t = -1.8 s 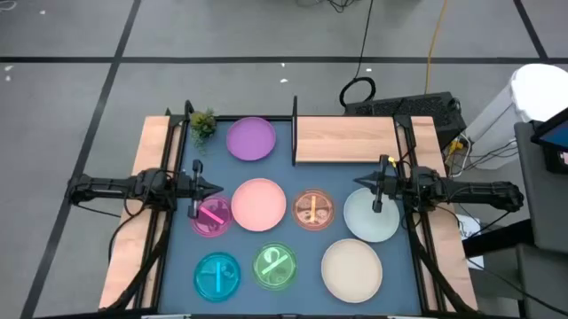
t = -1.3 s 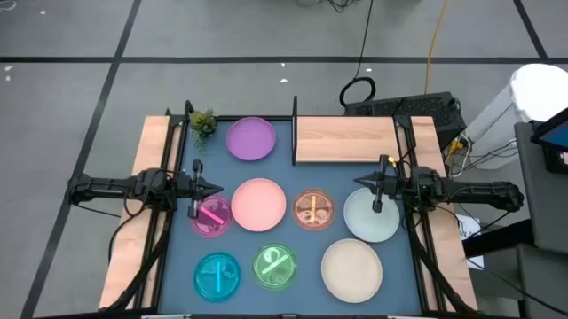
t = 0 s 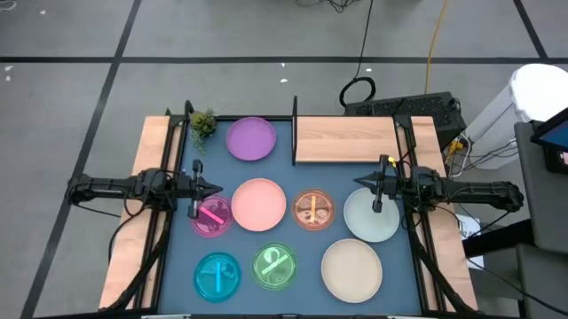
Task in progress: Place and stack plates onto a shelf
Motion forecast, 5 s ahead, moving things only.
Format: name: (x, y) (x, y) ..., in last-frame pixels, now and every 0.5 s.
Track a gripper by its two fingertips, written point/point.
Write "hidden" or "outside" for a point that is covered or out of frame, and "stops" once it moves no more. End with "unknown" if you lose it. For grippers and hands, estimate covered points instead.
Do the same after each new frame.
robot's left gripper: (224, 191)/(224, 191) (224, 191)/(224, 191) (224, 191)/(224, 191) (224, 191)/(224, 191) (224, 191)/(224, 191) (224, 191)/(224, 191) (224, 191)/(224, 191) (224, 191)/(224, 191) (224, 191)/(224, 191) (223, 190)/(223, 190) (216, 172)/(216, 172)
robot's right gripper: (352, 182)/(352, 182) (352, 182)/(352, 182) (352, 182)/(352, 182) (352, 182)/(352, 182) (353, 180)/(353, 180) (353, 172)/(353, 172) (351, 156)/(351, 156) (335, 159)/(335, 159) (325, 180)/(325, 180) stops

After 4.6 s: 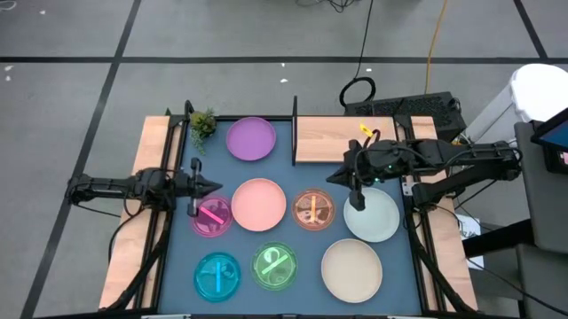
robot's left gripper: (222, 186)/(222, 186) (216, 169)/(216, 169) (229, 144)/(229, 144) (251, 165)/(251, 165) (258, 181)/(258, 181) (257, 183)/(257, 183) (257, 188)/(257, 189) (254, 198)/(254, 198) stops
robot's right gripper: (326, 180)/(326, 180) (327, 181)/(327, 181) (330, 182)/(330, 182) (337, 193)/(337, 193) (360, 220)/(360, 220) (369, 229)/(369, 229) (368, 231)/(368, 231) (365, 258)/(373, 254) (371, 261)/(380, 257) (372, 258)/(378, 255) (371, 259)/(372, 259)

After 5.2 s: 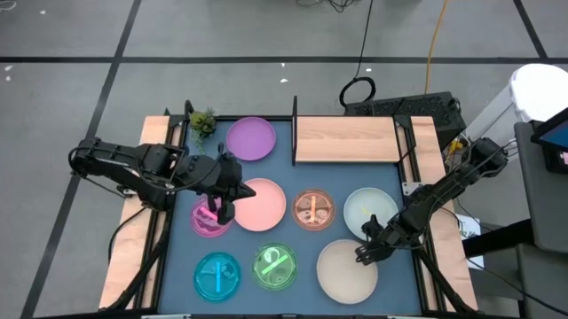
beige plate: (347, 271) (339, 278) (333, 268) (329, 235) (332, 195) (340, 161) (348, 127) (355, 123) (365, 131) (364, 133) (370, 133)
robot's left gripper: (256, 194)/(256, 195) (256, 192)/(256, 192) (258, 184)/(258, 184) (258, 184)/(258, 184) (258, 184)/(258, 184) (258, 184)/(258, 184) (258, 184)/(258, 184) (258, 184)/(258, 184) (258, 180)/(258, 181) stops
robot's right gripper: (369, 261)/(369, 261) (363, 268)/(363, 268) (363, 266)/(363, 266) (356, 237)/(356, 237) (350, 193)/(350, 193) (355, 156)/(355, 156) (356, 153)/(356, 153) (363, 148)/(363, 148) (378, 153)/(378, 153) (368, 156)/(368, 156) (376, 156)/(376, 156)

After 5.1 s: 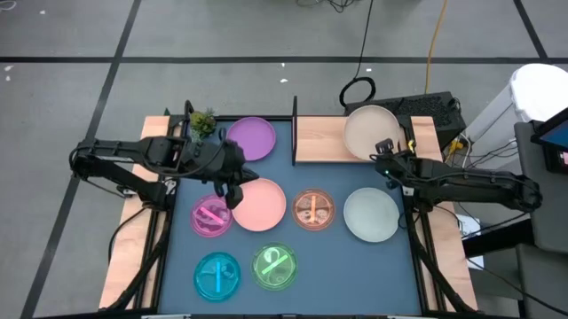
beige plate: (372, 133) (377, 136) (379, 136) (381, 137) (382, 138) (373, 136) (368, 136) (366, 137) (369, 136) (372, 135) (374, 135)

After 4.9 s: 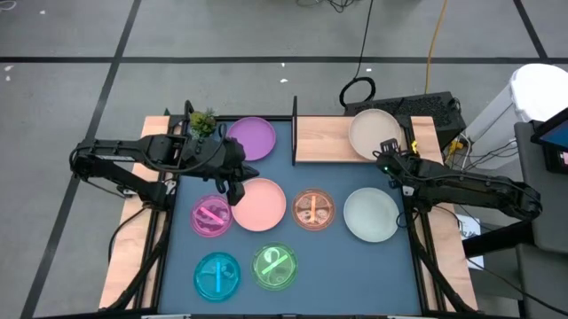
robot's left gripper: (259, 174)/(259, 174) (259, 174)/(259, 174) (259, 176)/(259, 177) (259, 177)/(259, 178) (259, 177)/(259, 177) (258, 177)/(258, 177) (256, 178)/(256, 178) (247, 184)/(247, 185) (225, 208)/(228, 209) (205, 208)/(211, 211) (201, 193)/(206, 197)
robot's right gripper: (383, 156)/(383, 157) (383, 155)/(383, 156) (383, 153)/(384, 157) (380, 156)/(382, 162) (375, 158)/(377, 164) (368, 153)/(370, 159) (358, 152)/(359, 157) (353, 167)/(352, 171) (350, 174)/(349, 176) (347, 173)/(347, 174) (346, 170)/(346, 171)

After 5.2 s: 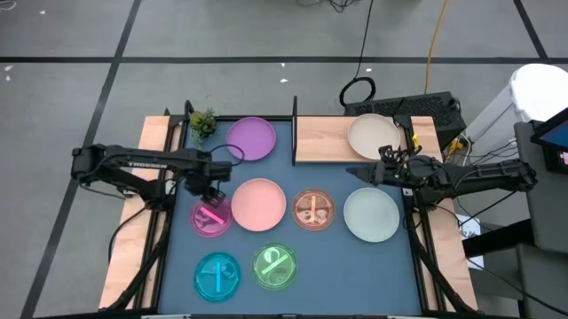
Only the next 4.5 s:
translucent magenta plate: (211, 215) (211, 215) (211, 215) (213, 214) (215, 213) (217, 212) (221, 205) (225, 198) (244, 187) (269, 163)
salmon pink plate: (258, 205) (258, 205) (258, 205) (260, 204) (263, 203) (265, 202) (270, 202) (275, 201) stops
robot's left gripper: (198, 194)/(206, 200) (195, 198)/(206, 205) (197, 200)/(206, 206) (201, 196)/(210, 201) (203, 195)/(207, 197) (205, 197)/(206, 197) (201, 195)/(201, 195) (209, 183)/(209, 183) (224, 178)/(224, 178) (251, 160)/(251, 160)

